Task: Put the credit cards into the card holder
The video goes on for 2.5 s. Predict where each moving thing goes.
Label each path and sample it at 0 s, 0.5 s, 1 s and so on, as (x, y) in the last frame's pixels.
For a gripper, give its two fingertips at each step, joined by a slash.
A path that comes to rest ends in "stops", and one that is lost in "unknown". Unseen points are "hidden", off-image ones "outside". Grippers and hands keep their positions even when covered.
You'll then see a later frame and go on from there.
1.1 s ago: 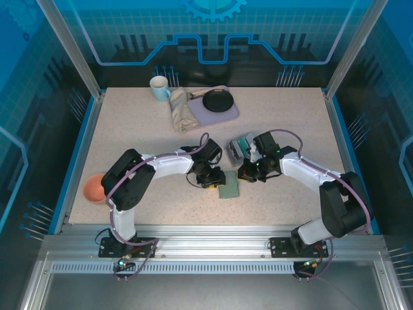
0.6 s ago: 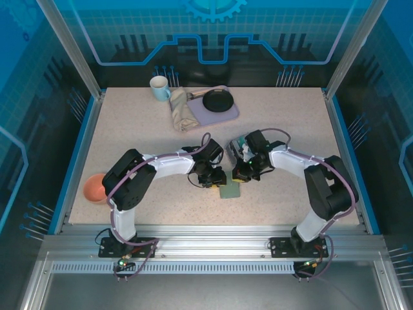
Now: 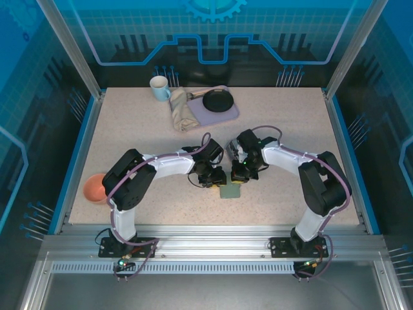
robot's left gripper: (219, 186)/(223, 185) (219, 186)/(223, 185) (219, 186)/(223, 185) (213, 184)/(221, 183) (140, 152)/(162, 145) (124, 151)/(146, 147)
robot's right gripper: (233, 182)/(233, 182) (232, 183)/(232, 183) (231, 184)/(231, 184) (229, 180)/(237, 181) (271, 157)/(295, 156) (269, 147)/(290, 144)

